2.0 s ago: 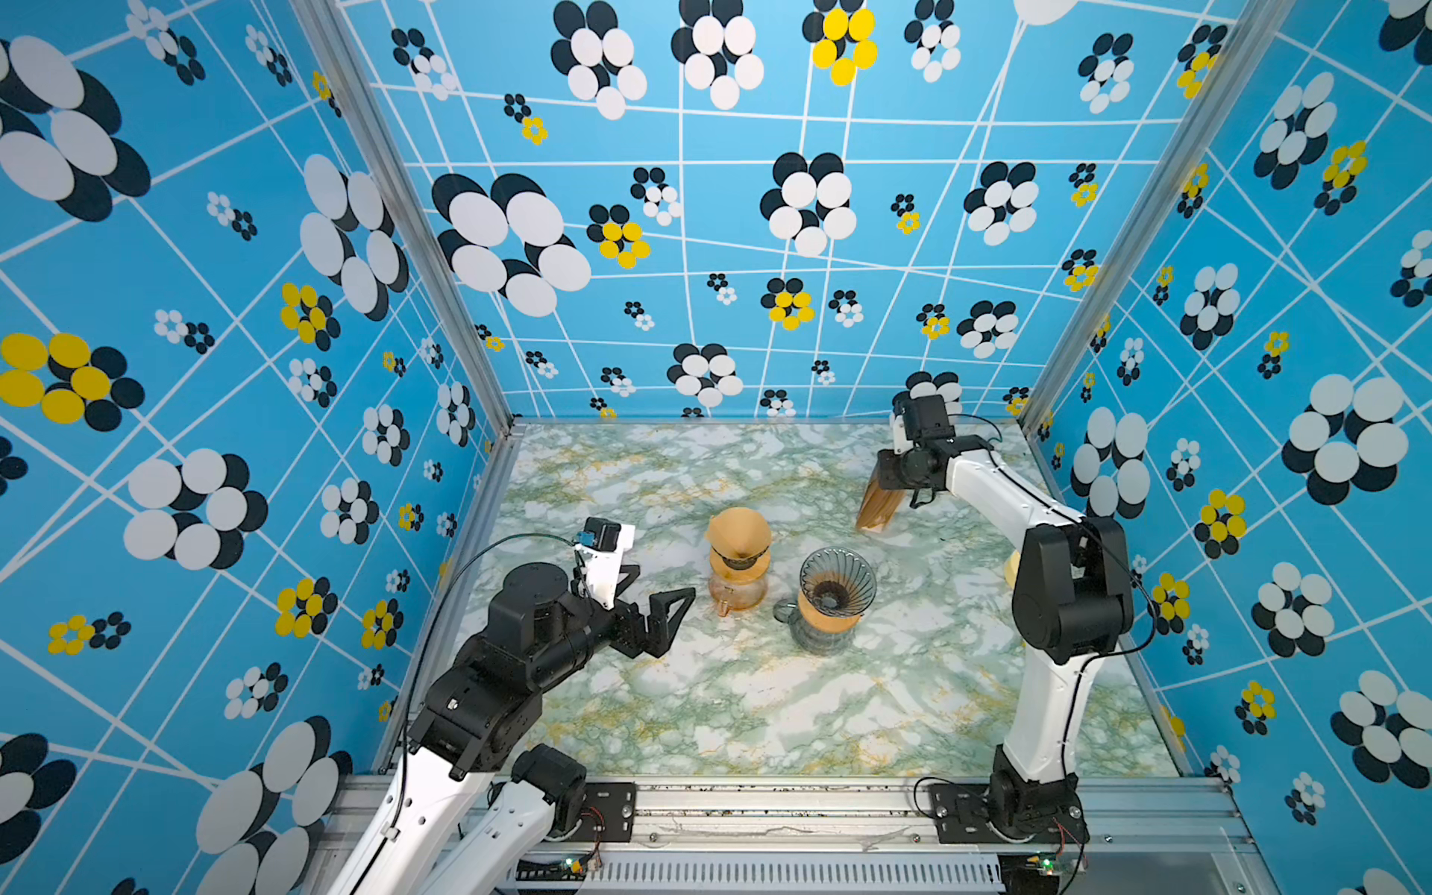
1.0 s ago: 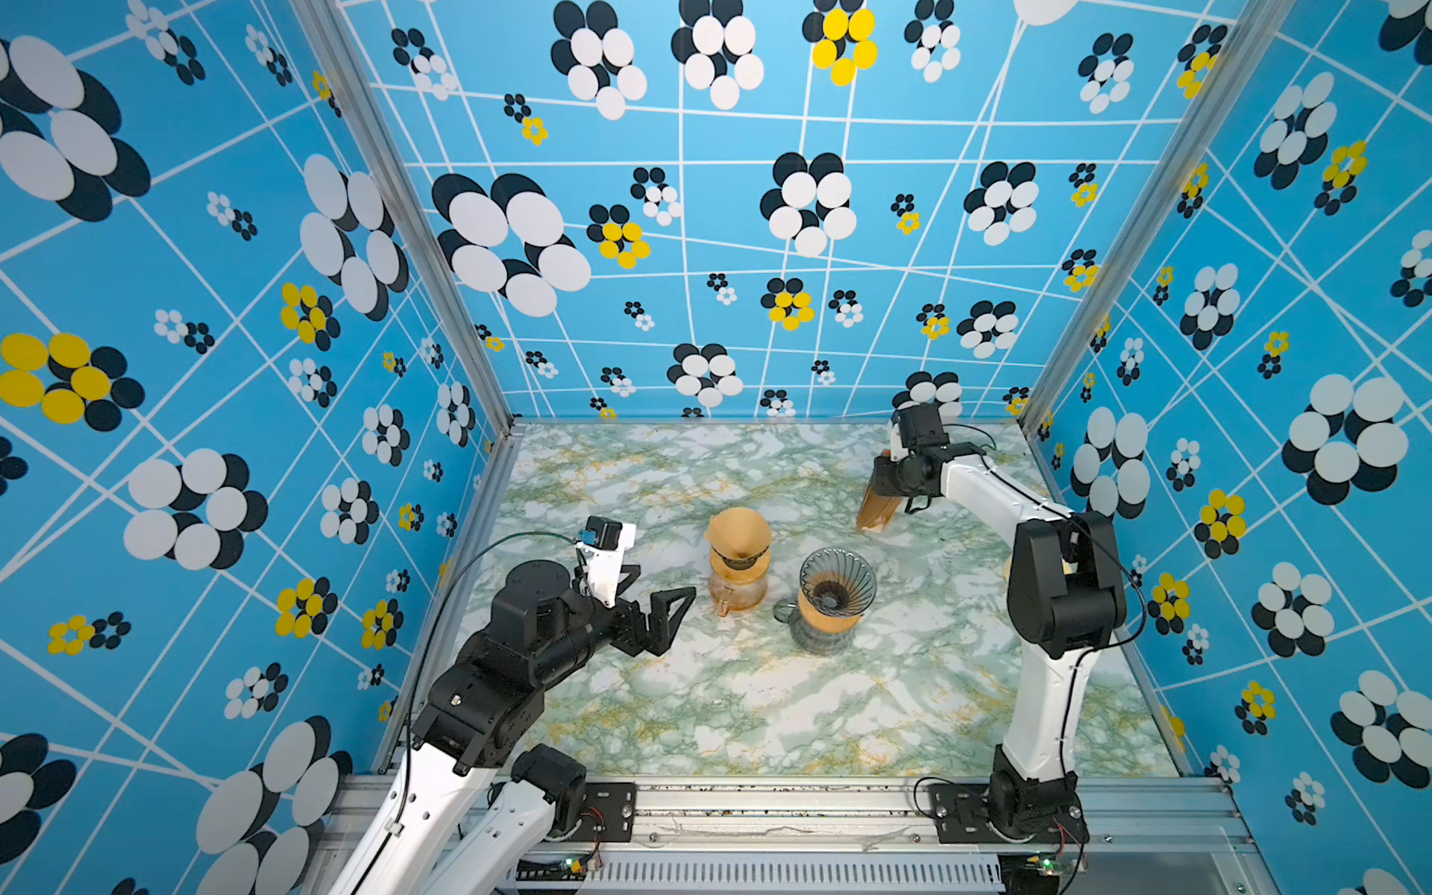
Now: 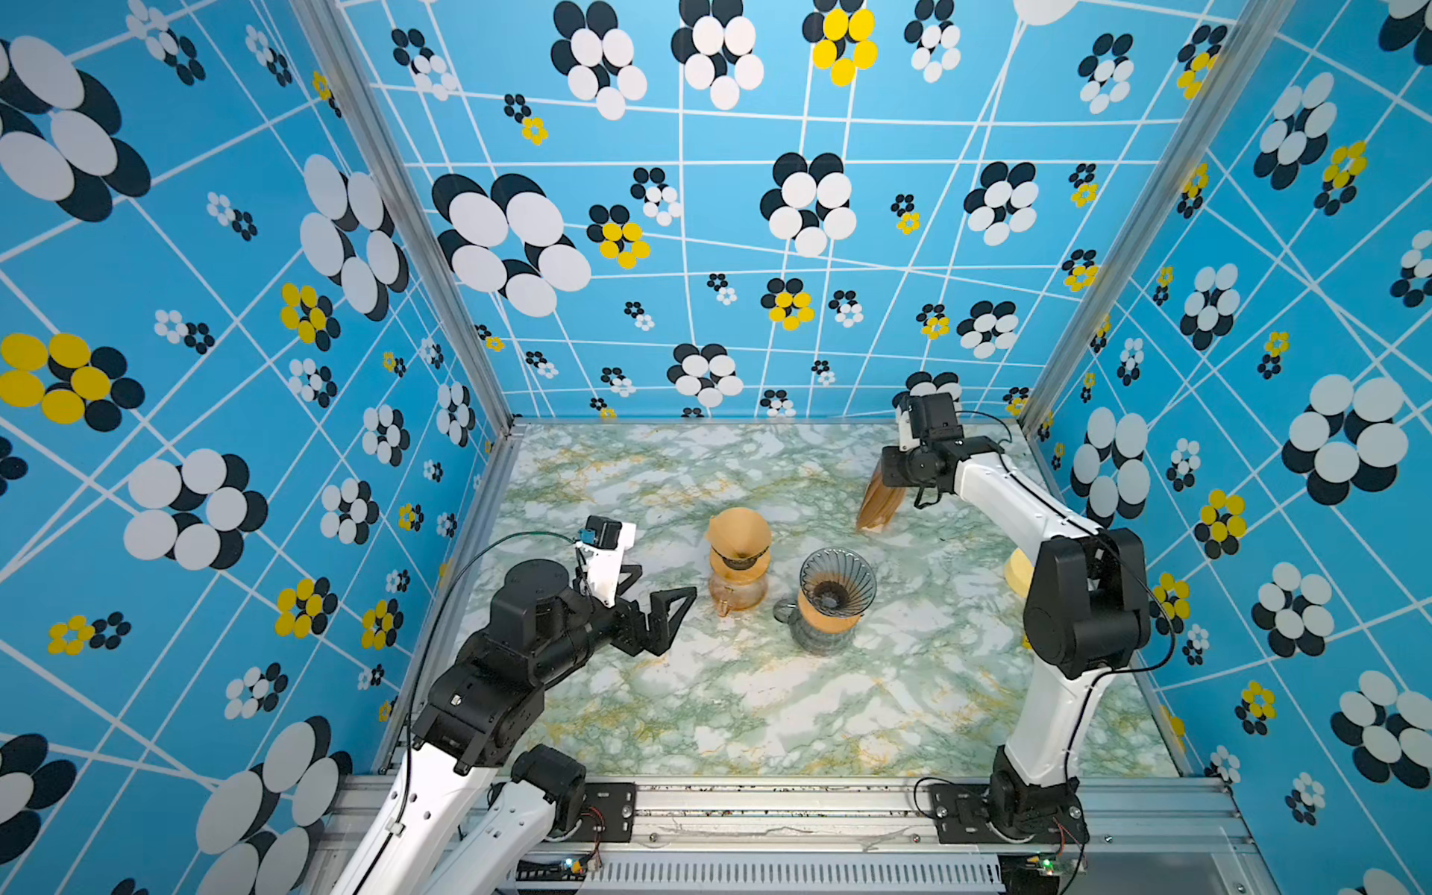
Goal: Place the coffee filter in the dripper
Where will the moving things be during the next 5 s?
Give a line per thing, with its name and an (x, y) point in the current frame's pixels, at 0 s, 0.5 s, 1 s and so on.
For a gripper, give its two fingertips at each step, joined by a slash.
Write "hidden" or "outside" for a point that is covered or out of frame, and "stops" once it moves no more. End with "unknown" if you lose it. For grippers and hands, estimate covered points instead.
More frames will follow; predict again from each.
brown paper coffee filter: (884, 494) (884, 494) (884, 494) (884, 494) (884, 494) (884, 494) (885, 494) (893, 496) (898, 513) (878, 560) (849, 568)
robot's right gripper: (890, 467)/(897, 467) (887, 480)/(894, 480) (886, 472)/(893, 472) (884, 475)/(891, 476) (881, 488)/(888, 490) (881, 484)/(884, 484) (892, 472)/(893, 472) (916, 467)/(917, 467) (906, 494)/(907, 494) (877, 546)/(878, 546) (848, 557)/(851, 556)

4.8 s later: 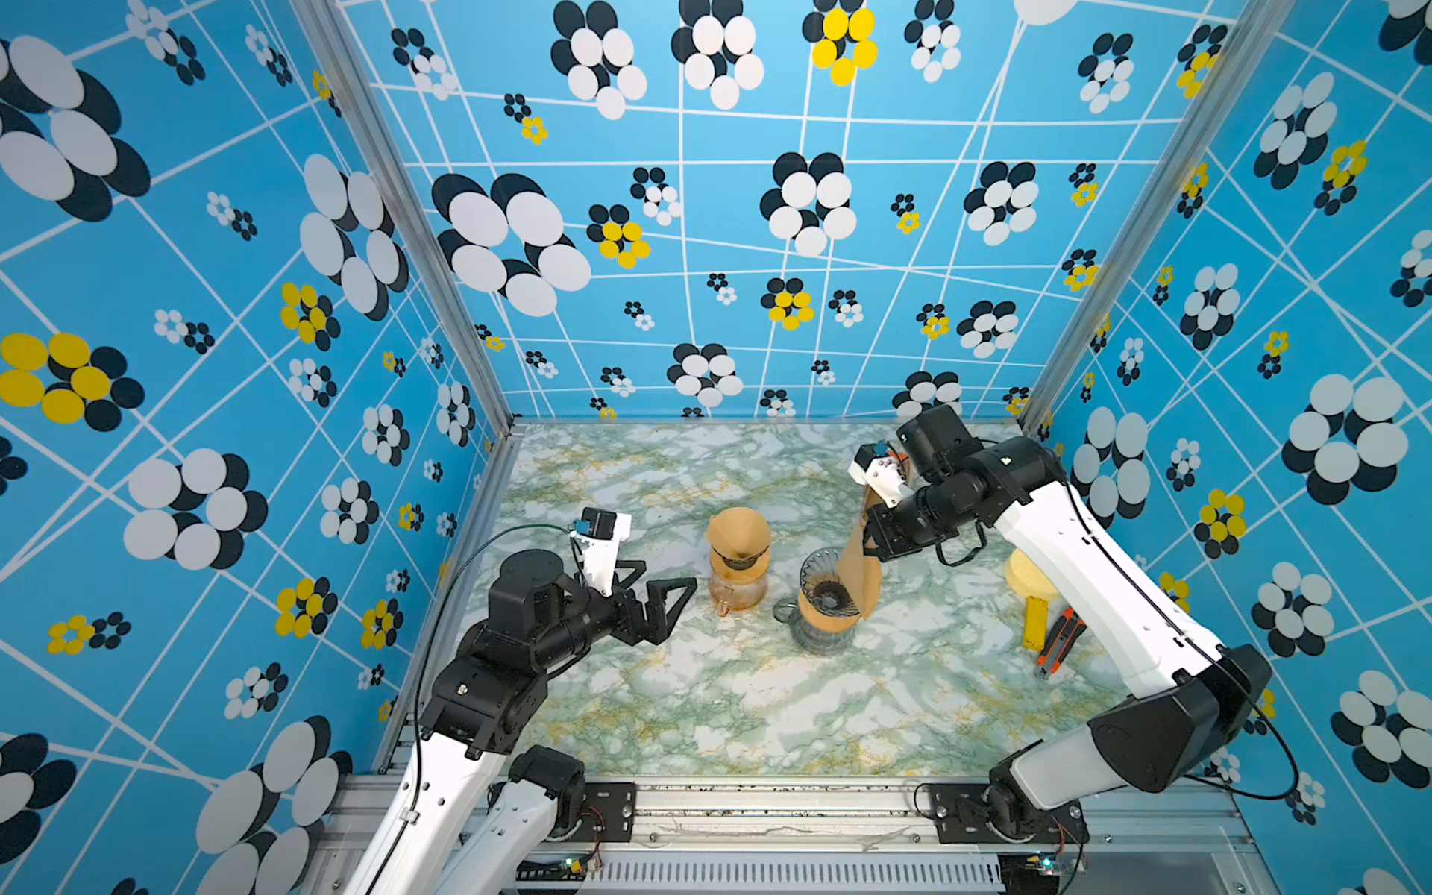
brown paper coffee filter: (859, 564) (835, 575) stops
robot's left gripper: (648, 565)/(696, 584) (648, 565)/(695, 582) (659, 566)/(706, 580) (727, 558)/(783, 571) (758, 558)/(817, 562) (776, 565)/(834, 569) (778, 566)/(835, 569) (774, 565)/(831, 569) (767, 567)/(825, 570) stops
robot's right gripper: (859, 550)/(860, 550) (847, 559)/(858, 554) (846, 558)/(873, 549) (843, 570)/(894, 556) (844, 565)/(896, 552) (841, 570)/(893, 557) (845, 569)/(897, 558) (849, 566)/(902, 554) (856, 582)/(908, 567) (854, 591)/(905, 576) (852, 590)/(901, 576)

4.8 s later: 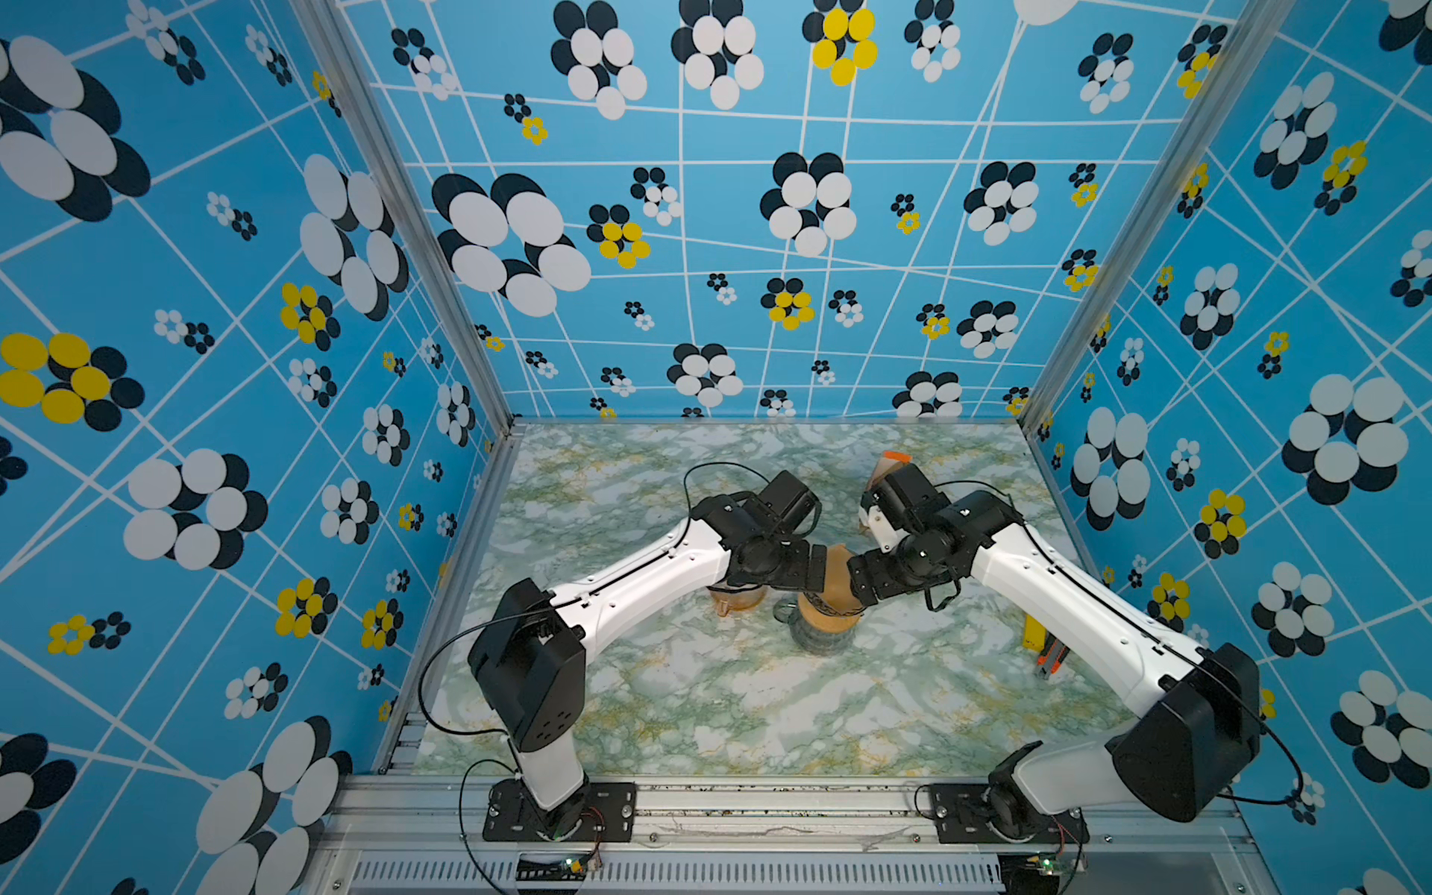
robot's right gripper: (854, 590)/(904, 576) (848, 583)/(891, 571) (849, 585)/(888, 576) (850, 588)/(886, 579) (852, 592)/(886, 583) (851, 593)/(885, 584) (832, 587)/(869, 580) (828, 595)/(866, 586) (828, 591)/(866, 581) (839, 576)/(877, 569) (856, 580)/(886, 579)

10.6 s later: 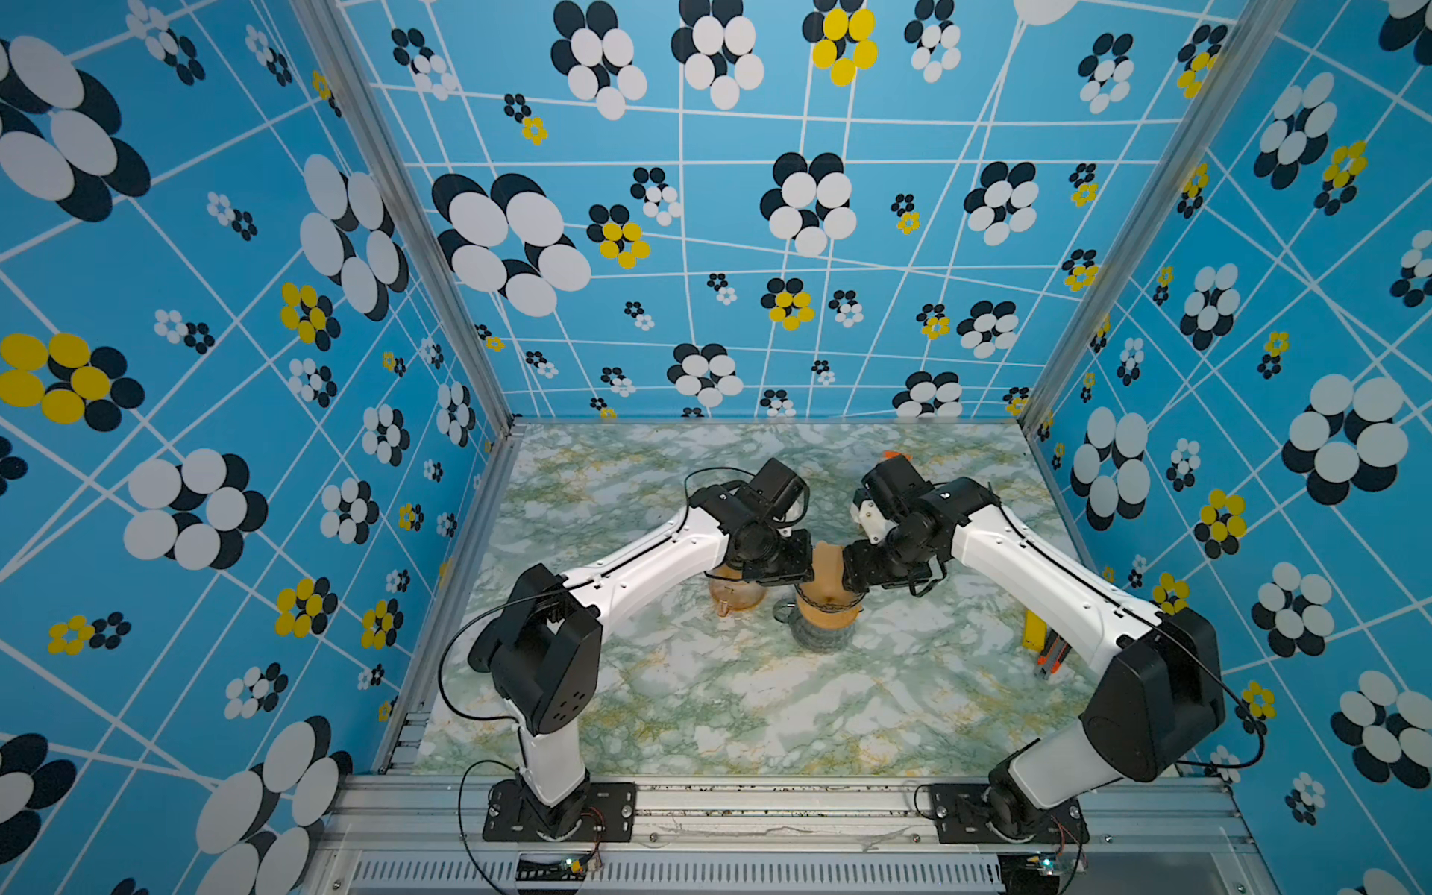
robot's right gripper: (845, 585)/(882, 580) (843, 590)/(879, 586) (847, 580)/(882, 578) (831, 587)/(867, 584) (834, 588)/(871, 584) (833, 592)/(870, 587) (834, 597)/(871, 592) (835, 595)/(871, 591) (845, 563)/(882, 560) (856, 556)/(894, 555) (861, 554)/(899, 552)

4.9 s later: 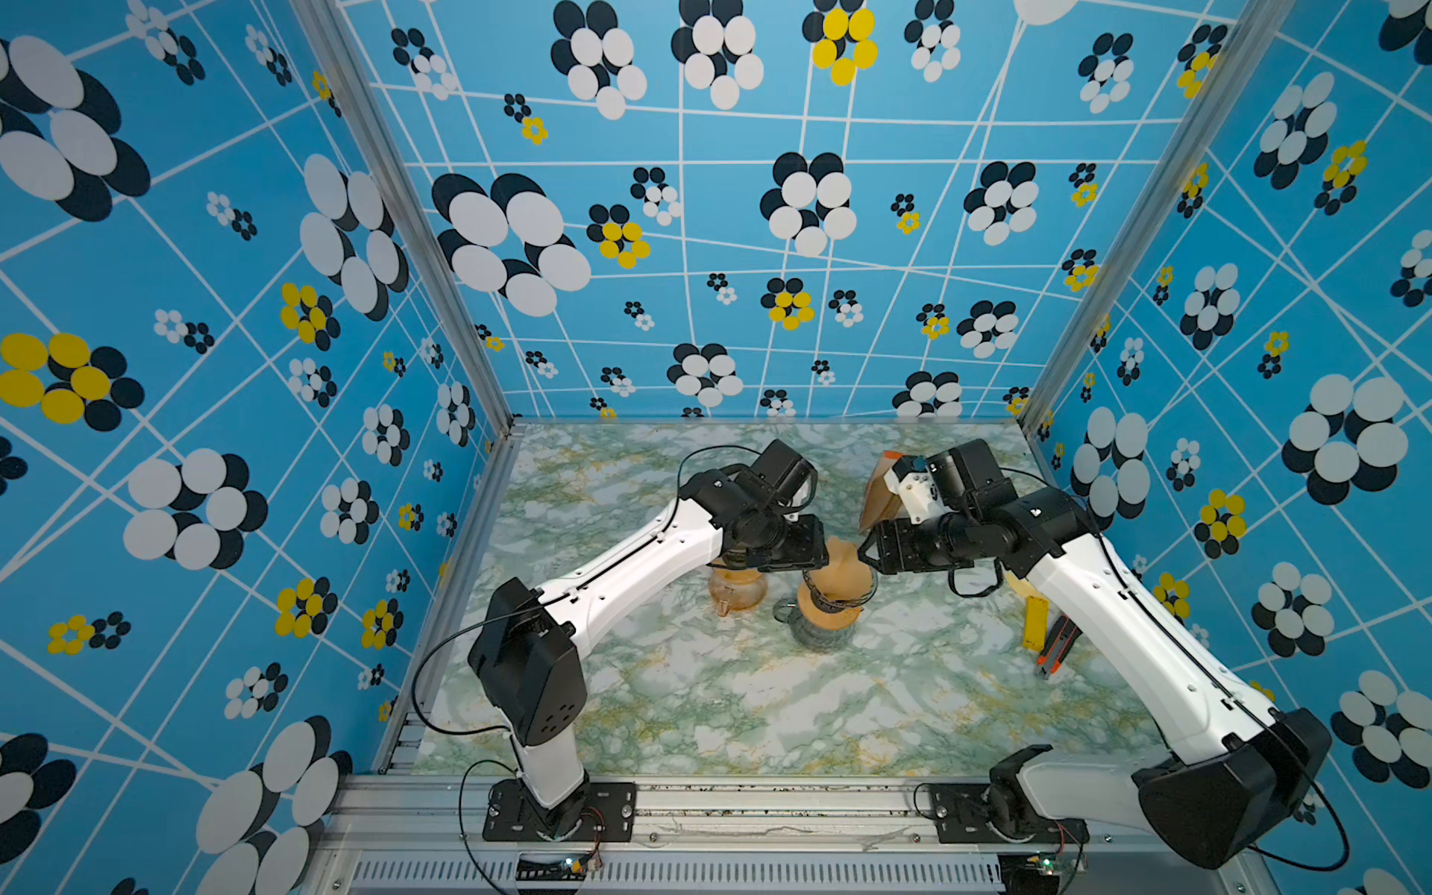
robot's left gripper: (799, 559)/(828, 557) (759, 523)/(785, 527) (737, 522)/(754, 526) (731, 540)/(747, 544) (730, 544)/(746, 547) (734, 548)/(750, 552) (730, 535)/(752, 540) (684, 524)/(740, 530) (617, 527)/(674, 522) (585, 529)/(644, 525) (559, 535)/(617, 529)
robot's right gripper: (860, 555)/(897, 553) (865, 560)/(902, 557) (866, 562)/(904, 558) (866, 564)/(904, 561) (865, 564)/(903, 560) (865, 566)/(902, 562) (867, 564)/(903, 560) (858, 571)/(897, 563) (863, 556)/(916, 545) (902, 540)/(963, 537) (919, 529)/(983, 529)

